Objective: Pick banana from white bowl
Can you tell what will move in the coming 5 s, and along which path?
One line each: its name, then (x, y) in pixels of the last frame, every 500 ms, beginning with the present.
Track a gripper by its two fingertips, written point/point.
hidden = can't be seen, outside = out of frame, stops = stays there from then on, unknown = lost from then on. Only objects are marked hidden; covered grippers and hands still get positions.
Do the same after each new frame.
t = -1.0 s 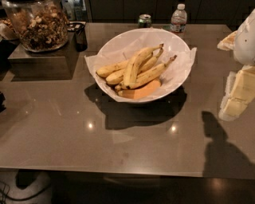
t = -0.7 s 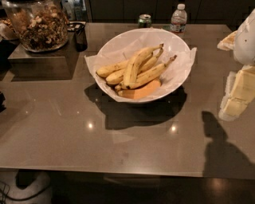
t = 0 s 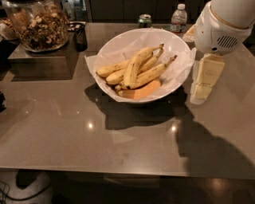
white robot gripper: (196, 102)/(184, 39) (194, 97)/(180, 36) (187, 83)/(169, 25) (183, 81)/(165, 25) (173, 76)/(155, 22) (166, 75)/(149, 24) (163, 76)/(147, 26) (158, 77)/(142, 30) (156, 78)/(141, 32) (151, 79)/(137, 41) (143, 73)/(137, 51)

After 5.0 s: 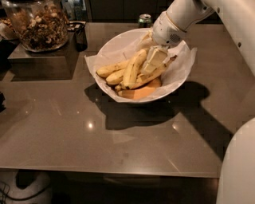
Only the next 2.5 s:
spotted yellow banana: (135, 65) (133, 67) (130, 69) (131, 67) (134, 70) (136, 73)
white robot gripper: (143, 73)/(137, 51) (142, 70)/(138, 55) (143, 70)/(139, 56) (145, 65)/(141, 50) (150, 68)/(147, 51) (155, 71)/(153, 53)

